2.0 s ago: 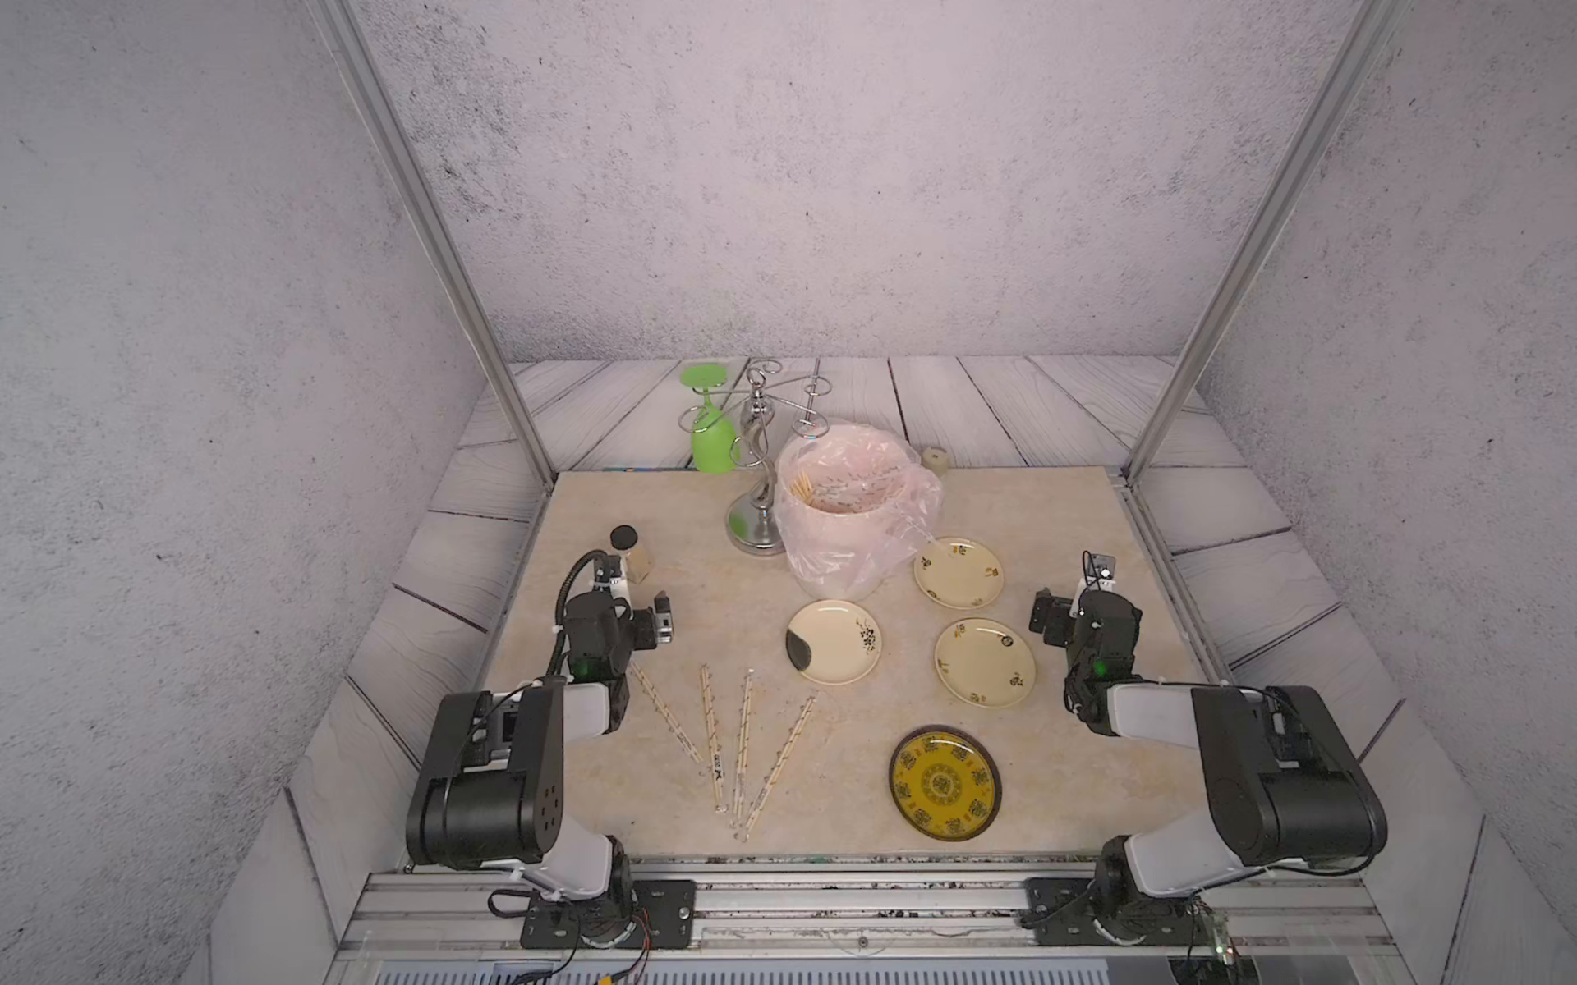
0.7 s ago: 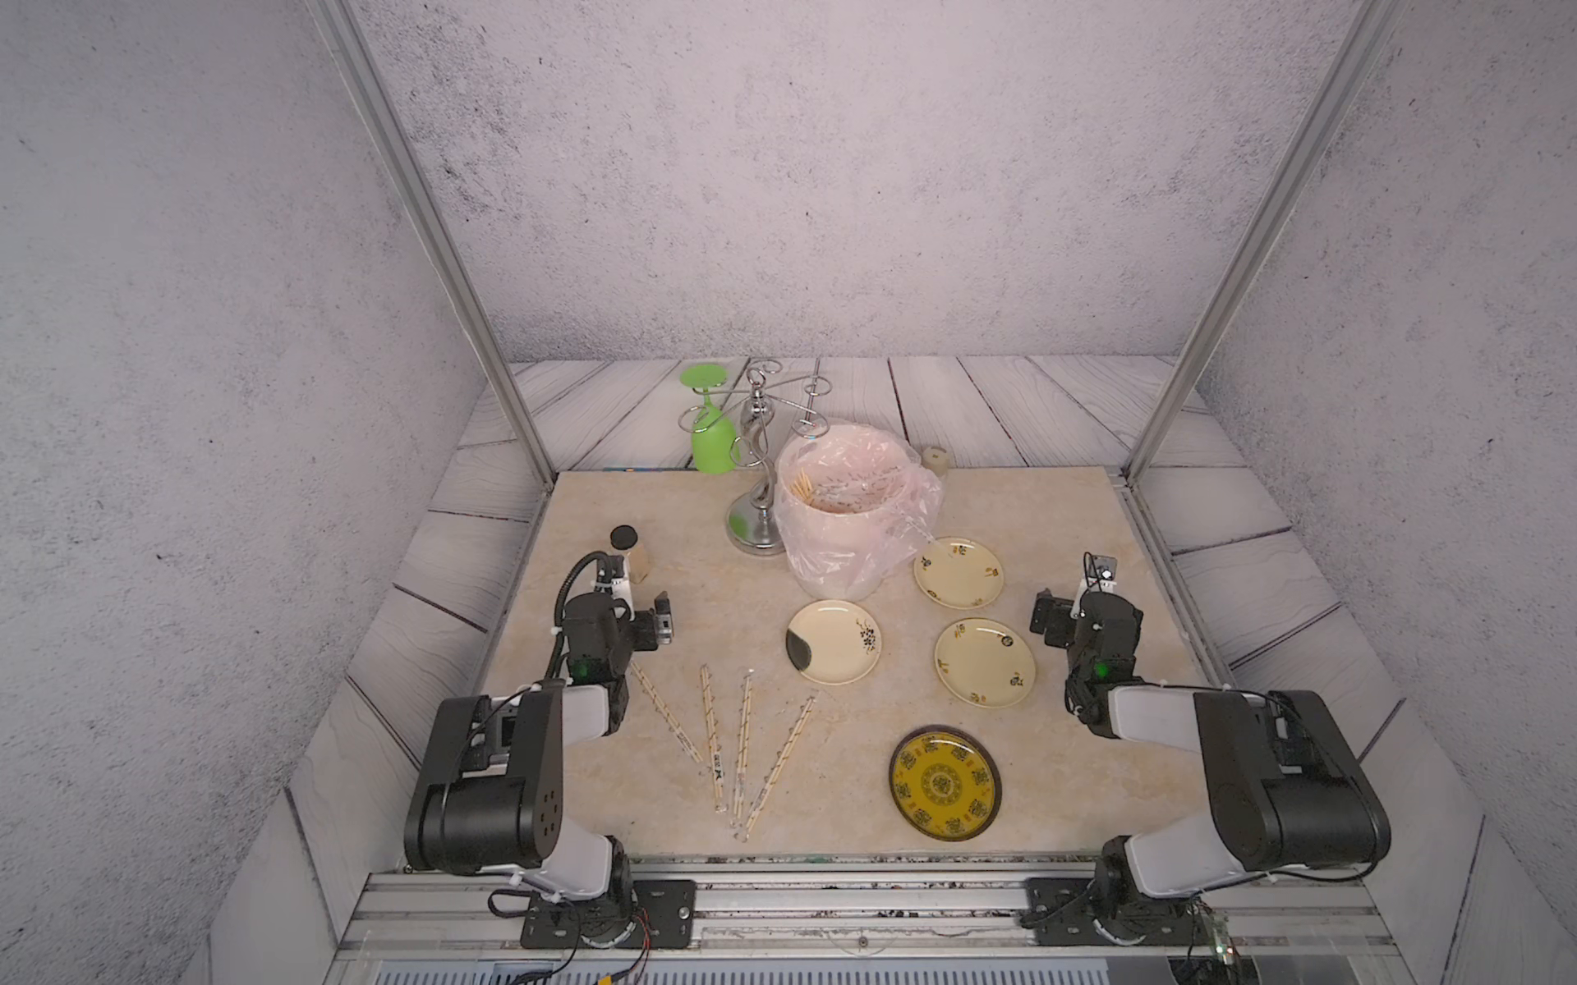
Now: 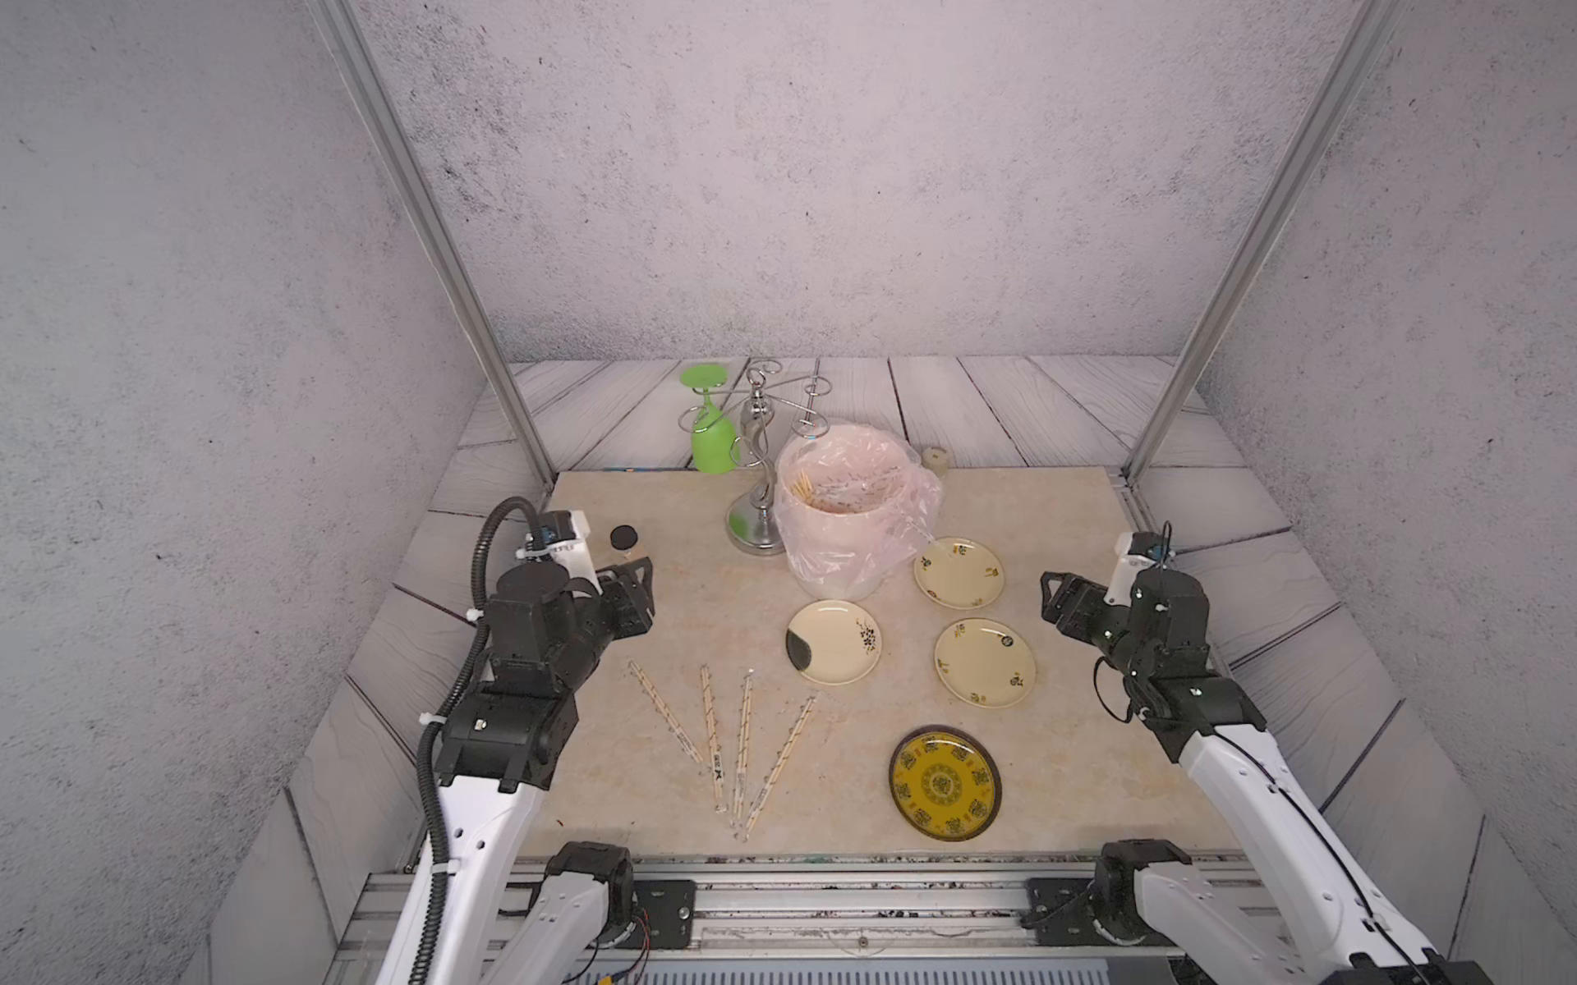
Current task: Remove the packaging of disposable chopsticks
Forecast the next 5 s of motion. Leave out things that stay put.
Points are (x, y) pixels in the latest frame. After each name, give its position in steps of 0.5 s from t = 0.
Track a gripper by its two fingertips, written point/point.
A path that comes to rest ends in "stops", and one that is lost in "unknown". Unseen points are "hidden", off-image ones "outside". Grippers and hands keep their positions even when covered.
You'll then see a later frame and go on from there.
robot's left gripper: (622, 570)/(651, 563) (741, 691)/(768, 696) (764, 737)/(787, 744) (773, 756)/(792, 765) (772, 754)/(791, 764) (768, 762)/(784, 771) (774, 766)/(779, 769) (778, 764)/(779, 764) (761, 764)/(782, 773) (750, 790)/(769, 797) (758, 798)/(766, 801)
robot's right gripper: (1044, 577)/(1089, 594) (971, 657)/(1004, 661) (955, 708)/(985, 708) (951, 696)/(982, 694) (945, 688)/(979, 688) stops

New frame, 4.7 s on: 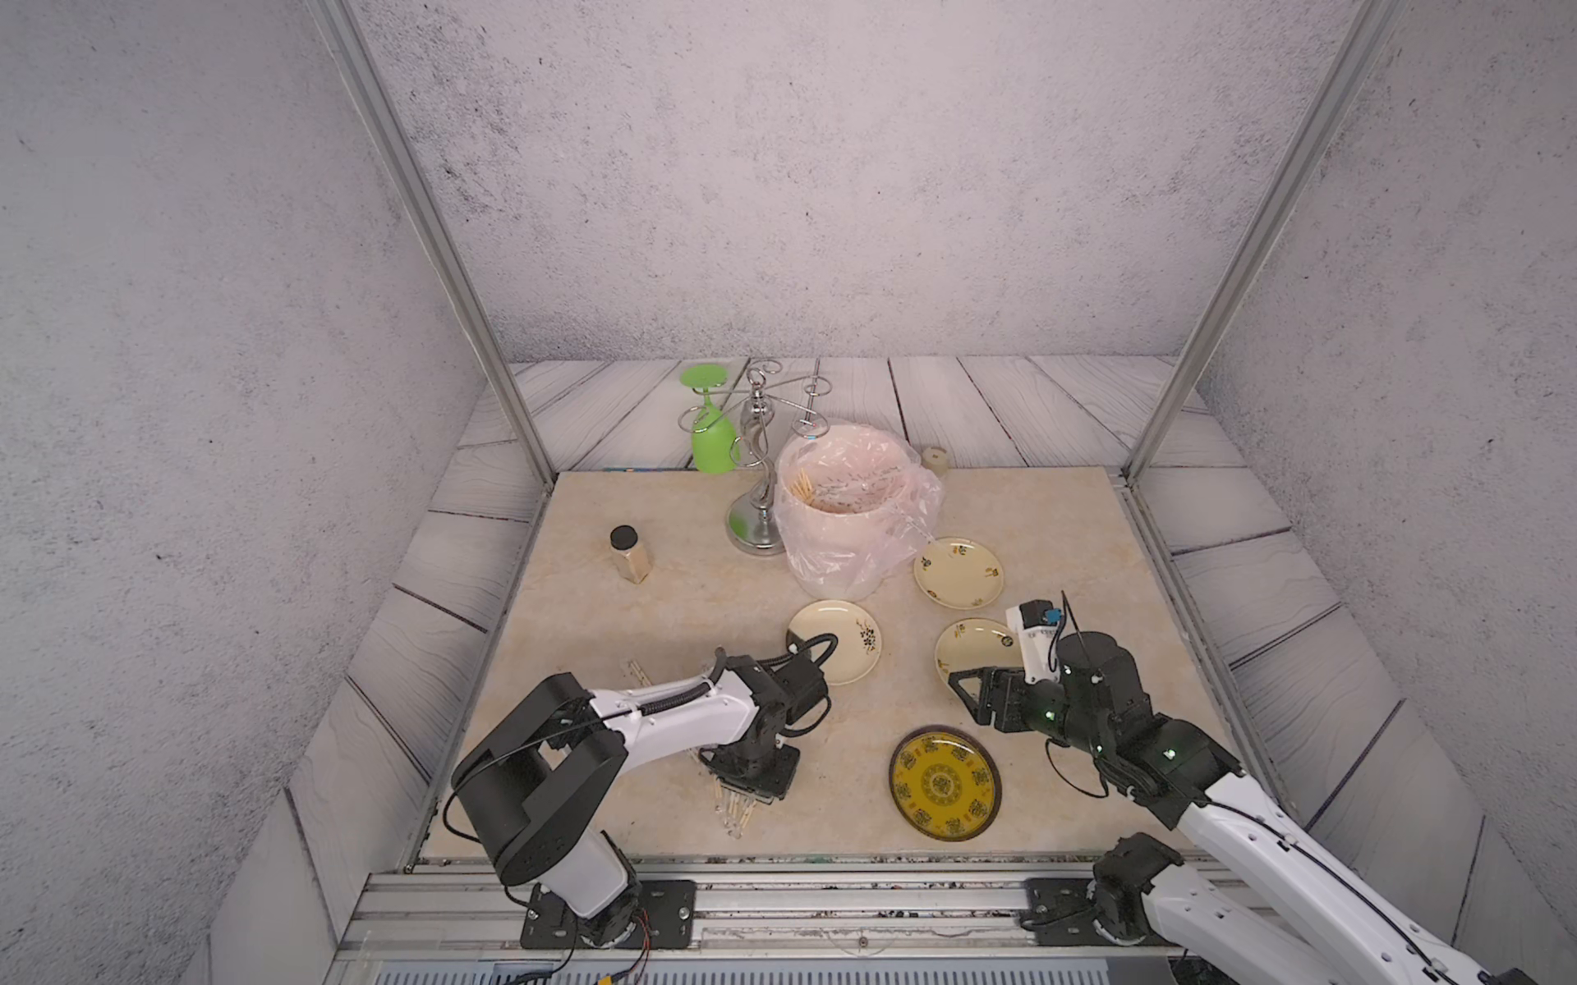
pair of wooden chopsticks: (766, 761) (766, 761) (766, 761) (766, 761) hidden hidden hidden hidden hidden (773, 722) (761, 648)
clear plastic chopstick wrapper: (766, 763) (766, 763) (766, 763) (766, 763) hidden hidden hidden hidden hidden (773, 722) (761, 648)
robot's left gripper: (753, 794)/(770, 801) (759, 799)/(765, 801) (762, 796)/(766, 798) (765, 795)/(766, 795) (763, 779)/(768, 780) (740, 828)/(765, 833) (742, 838)/(761, 844) (750, 842)/(751, 842) (761, 810)/(762, 810) (778, 770)/(780, 771) (758, 706)/(759, 706)
robot's right gripper: (952, 678)/(989, 678) (951, 678)/(988, 678) (951, 678)/(989, 678) (953, 678)/(990, 678) (944, 682)/(977, 685) (943, 684)/(976, 688) (943, 684)/(976, 688) (943, 688)/(977, 691) (947, 679)/(979, 682) (934, 657)/(960, 658) (914, 619)/(936, 616)

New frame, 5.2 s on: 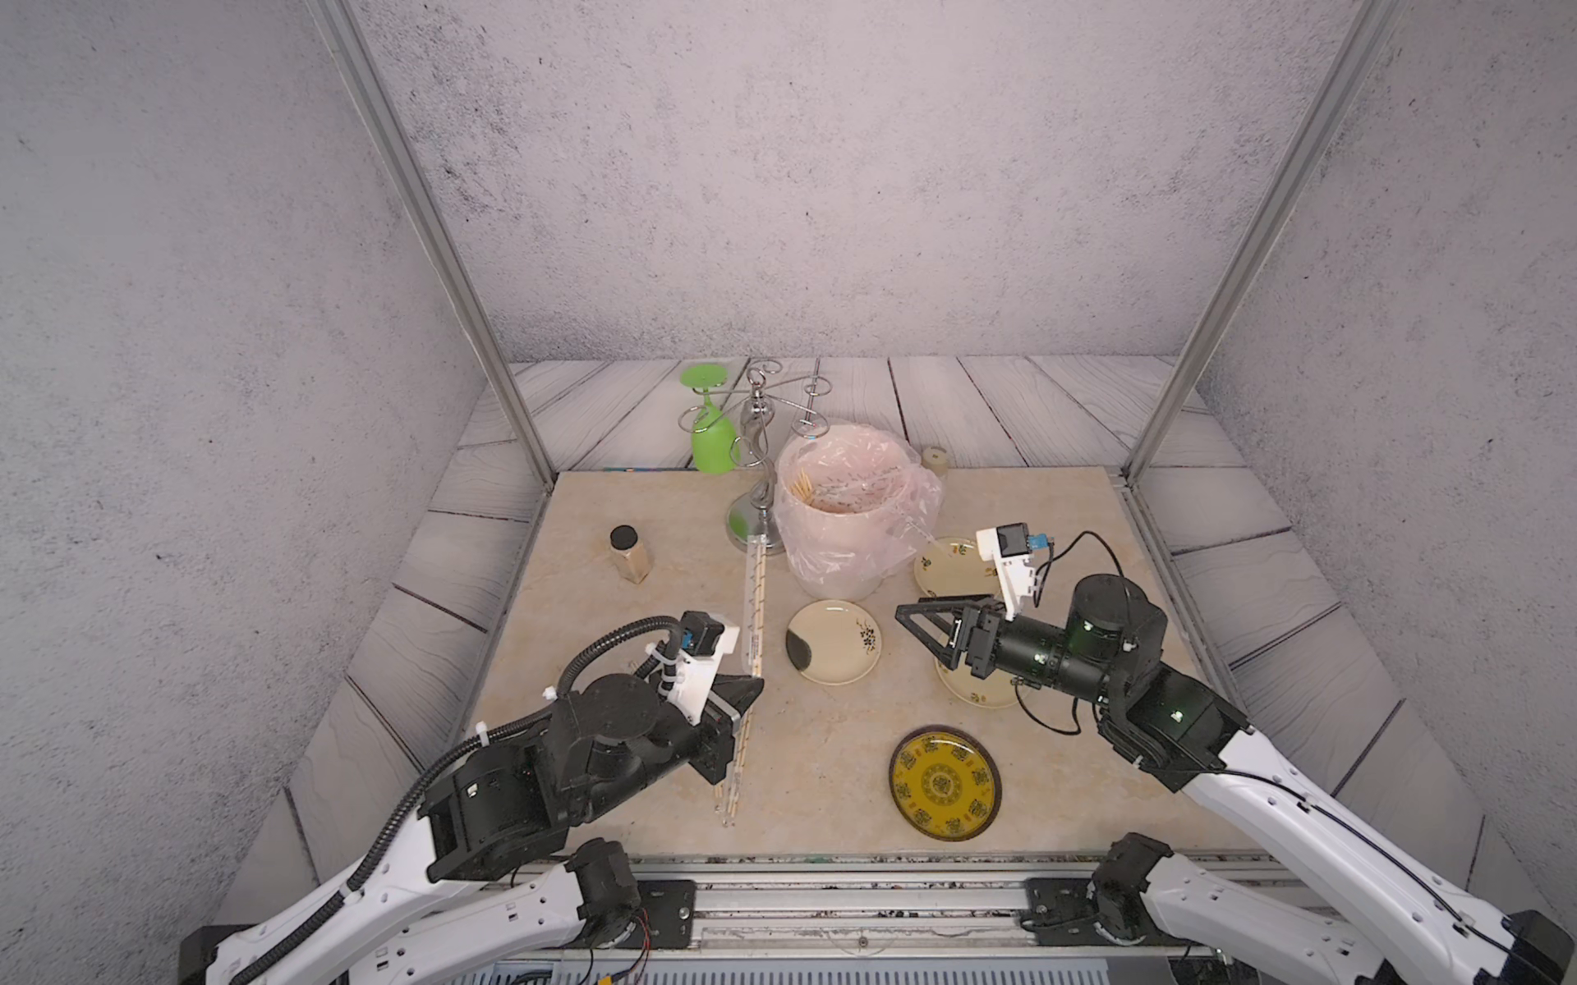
pair of wooden chopsticks: (754, 616) (781, 598) (791, 591) (787, 579) (841, 594) (883, 591) (865, 595) (853, 598) (849, 596) (832, 590) (806, 569)
clear plastic chopstick wrapper: (754, 616) (781, 598) (791, 591) (787, 581) (841, 598) (883, 595) (865, 599) (853, 601) (849, 601) (830, 595) (805, 574)
robot's left gripper: (761, 684)/(763, 685) (787, 666)/(787, 667) (793, 664)/(795, 665) (793, 667)/(794, 668) (775, 648)/(829, 715) (798, 502)/(836, 541) (807, 499)/(824, 533) (812, 497)/(820, 518) (819, 506)/(820, 507) (809, 483)/(810, 484) (792, 454)/(793, 455)
robot's right gripper: (898, 611)/(917, 605) (824, 609)/(842, 608) (780, 616)/(791, 620) (779, 620)/(780, 620) (832, 641)/(834, 639) (899, 621)/(901, 619) (866, 644)/(866, 642) (858, 633)/(858, 630) (855, 647)/(856, 645) (841, 636)/(842, 635) (798, 594)/(799, 594)

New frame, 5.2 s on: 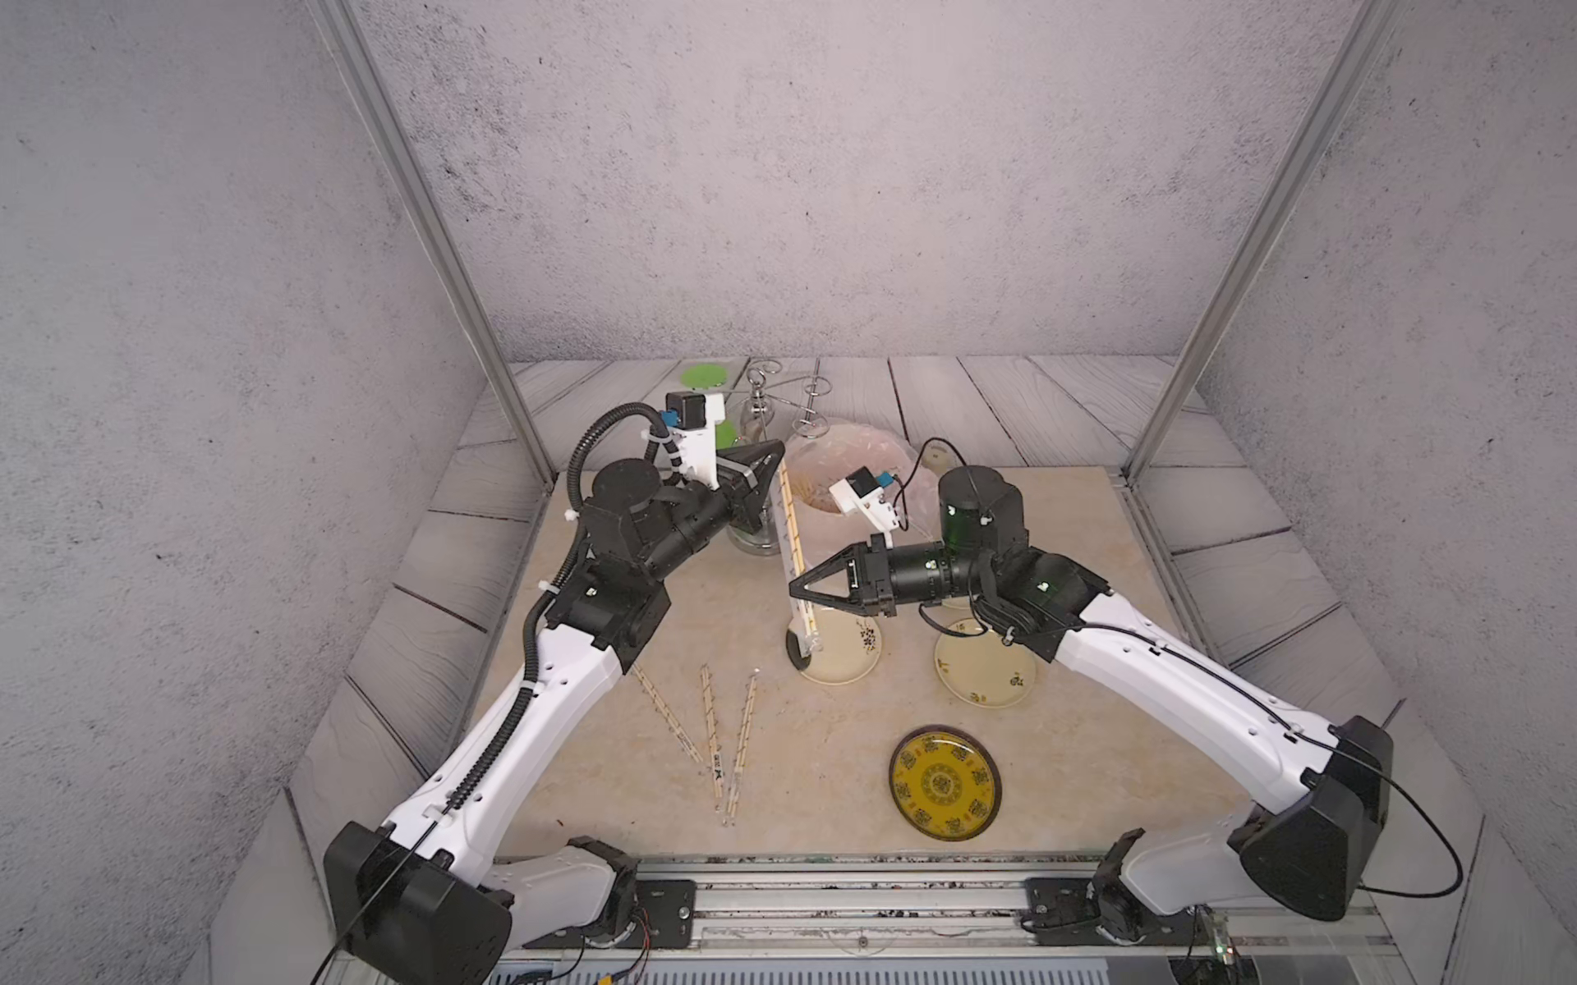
pair of wooden chopsticks: (796, 559) (835, 478) (848, 492) (858, 542) (858, 556) (855, 559) (853, 561) (852, 563) (846, 573) (840, 581) (832, 589)
clear plastic chopstick wrapper: (796, 564) (828, 512) (840, 525) (854, 574) (856, 588) (855, 591) (853, 591) (852, 593) (848, 601) (838, 603) (828, 609)
robot's left gripper: (787, 449)/(787, 450) (821, 489)/(822, 489) (803, 501)/(808, 503) (789, 476)/(808, 495) (839, 514)/(845, 526) (844, 521)/(844, 522) (846, 523)/(847, 523) (844, 523)/(845, 524) (836, 531)/(837, 532) (824, 528)/(825, 529) (812, 522)/(813, 523)
robot's right gripper: (793, 583)/(794, 584) (820, 496)/(821, 497) (833, 505)/(834, 506) (853, 573)/(854, 571) (847, 585)/(847, 584) (846, 591)/(846, 589) (845, 595)/(845, 592) (844, 597)/(844, 595) (839, 610)/(839, 608) (832, 624)/(832, 622) (825, 641)/(825, 639)

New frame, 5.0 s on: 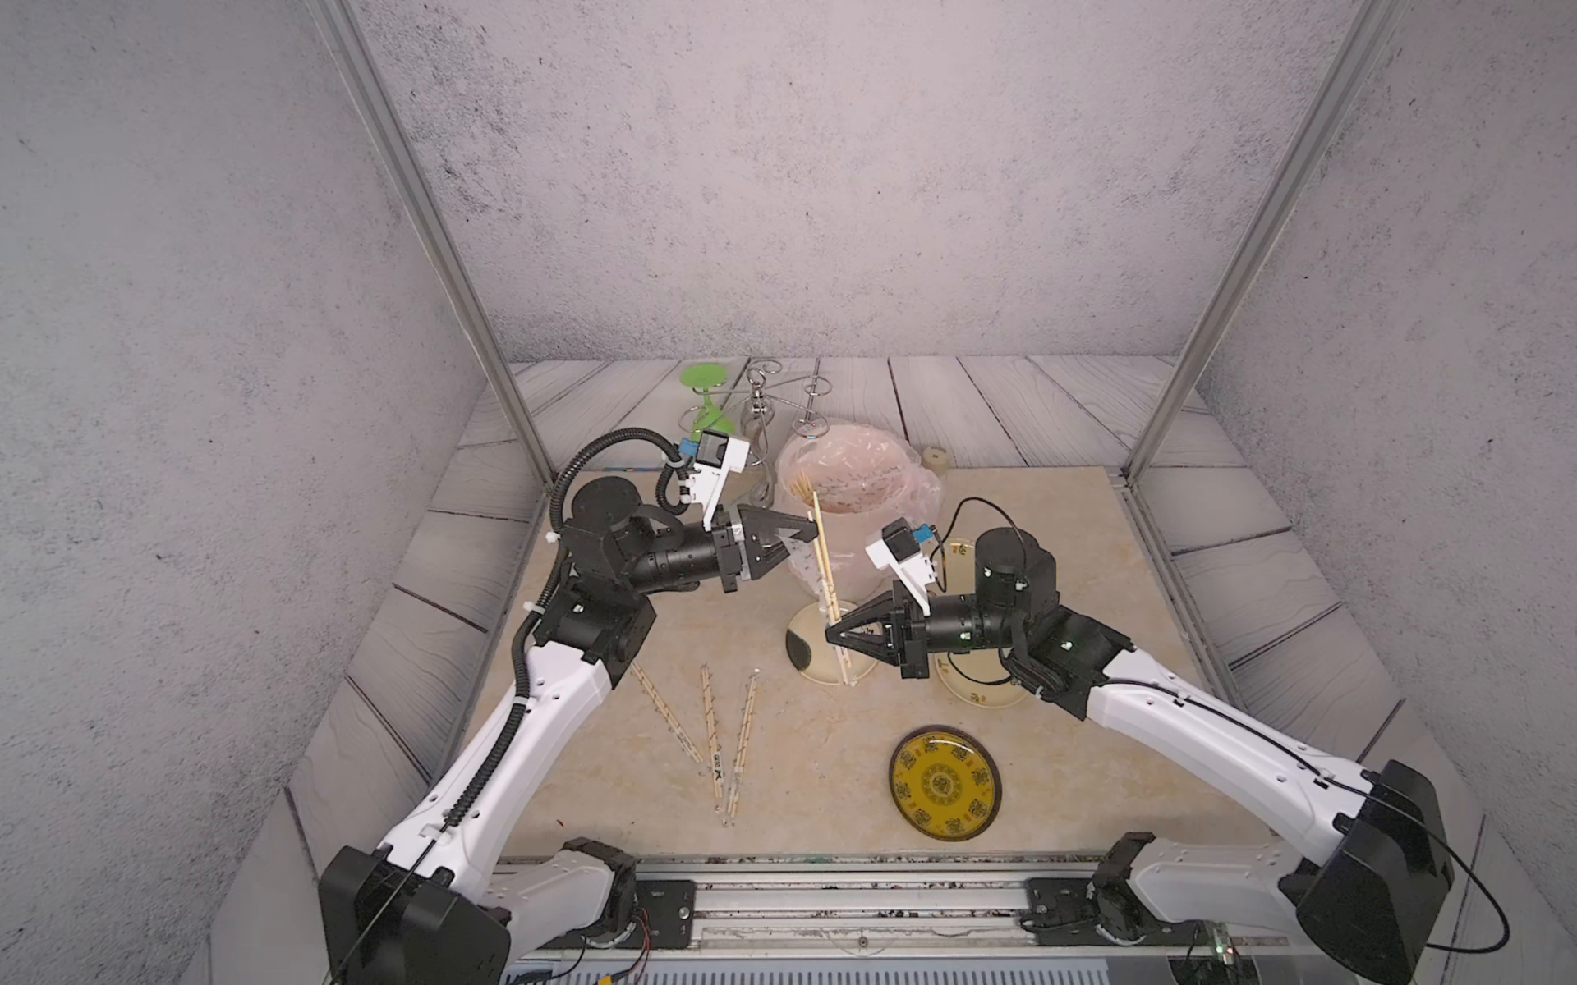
pair of wooden chopsticks: (833, 589) (828, 591) (819, 623) (833, 603) (835, 569) (833, 557) (833, 559) (826, 553) (779, 514) (742, 507) (717, 501)
clear plastic chopstick wrapper: (828, 608) (825, 621) (819, 653) (832, 628) (837, 607) (836, 592) (838, 596) (836, 598) (829, 597) (855, 586) (853, 498)
robot's left gripper: (813, 523)/(814, 524) (807, 510)/(809, 513) (791, 475)/(805, 494) (828, 503)/(834, 524) (849, 533)/(849, 535) (847, 519)/(848, 520) (846, 522)/(847, 523) (846, 521)/(847, 523) (785, 476)/(786, 477) (740, 465)/(742, 465) (710, 464)/(713, 464)
robot's right gripper: (825, 639)/(825, 637) (823, 648)/(823, 646) (823, 679)/(823, 677) (834, 646)/(834, 643) (838, 628)/(839, 625) (856, 615)/(874, 570) (831, 566)/(840, 527) (806, 568)/(806, 566) (845, 641)/(845, 640) (867, 568)/(868, 566) (872, 406)/(874, 405)

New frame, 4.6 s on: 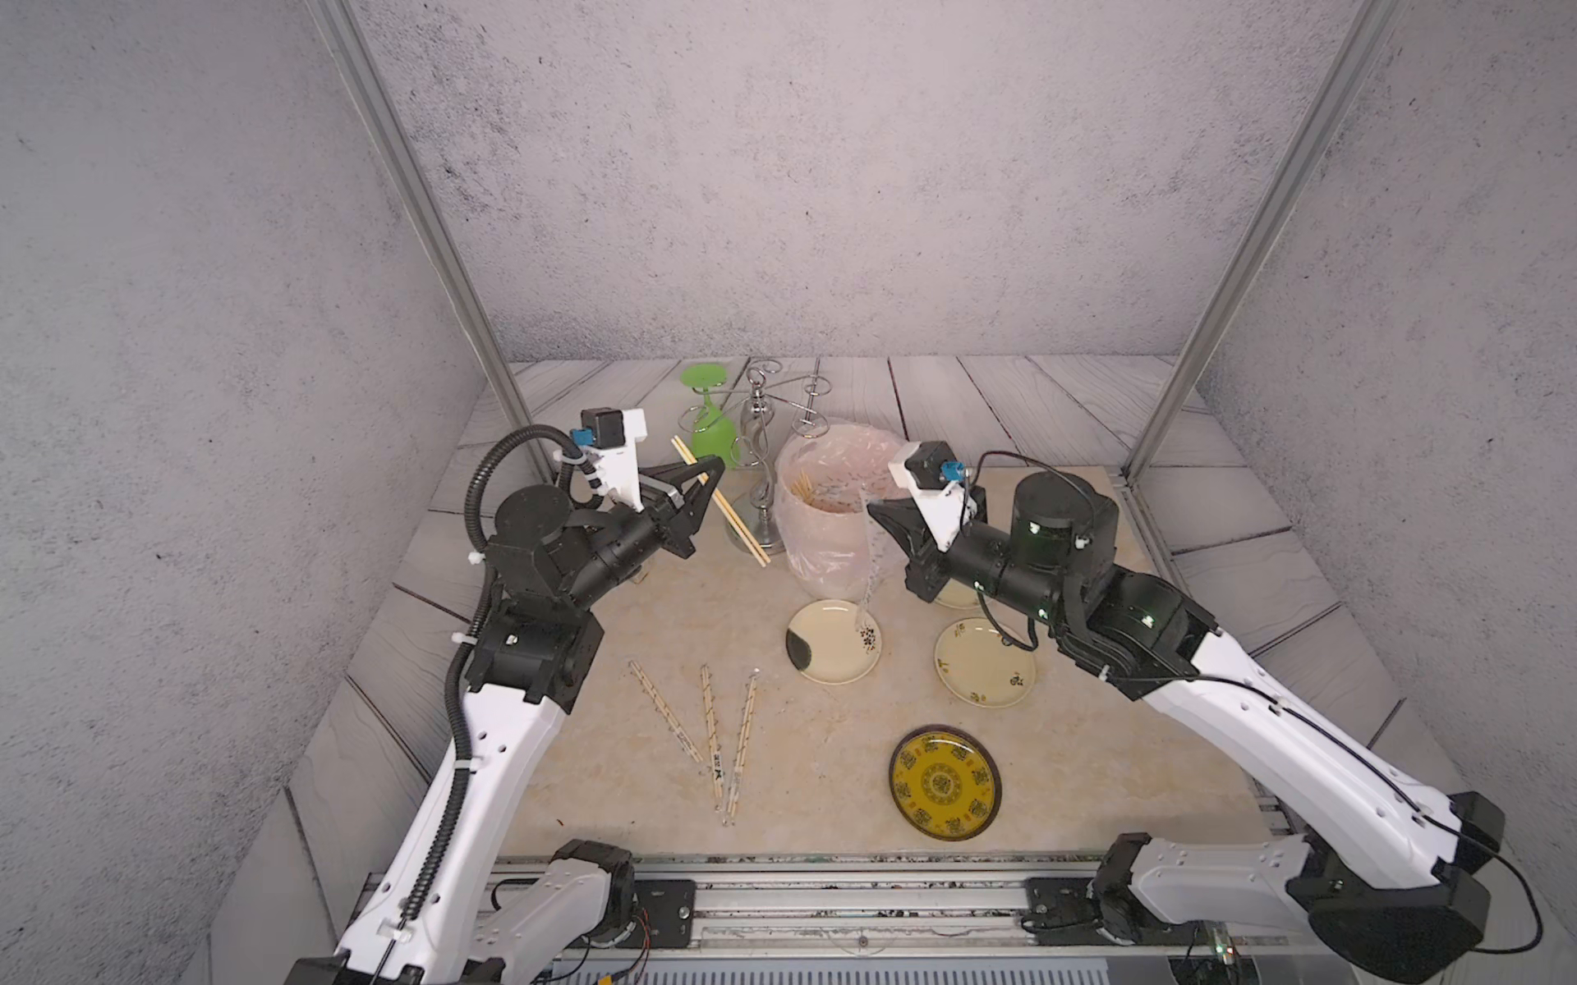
pair of wooden chopsticks: (719, 500) (717, 502) (714, 504) (713, 506) (716, 507) (718, 509) (719, 510) (719, 510) (721, 512) (765, 522) (824, 561)
robot's left gripper: (718, 460)/(720, 461) (712, 466)/(715, 467) (708, 465)/(711, 466) (710, 466)/(713, 467) (712, 467)/(715, 468) (714, 469)/(716, 469) (714, 469)/(717, 469) (714, 470)/(717, 470) (715, 470)/(718, 470) (760, 476)/(762, 477) (852, 533)/(853, 535)
robot's right gripper: (871, 507)/(873, 506) (871, 387)/(872, 386) (834, 419)/(836, 418) (817, 459)/(845, 437) (851, 428)/(897, 407) (856, 485)/(904, 465) (865, 500)/(918, 490) (877, 497)/(933, 486) (894, 498)/(952, 487) (913, 525)/(949, 512) (850, 608)/(859, 587)

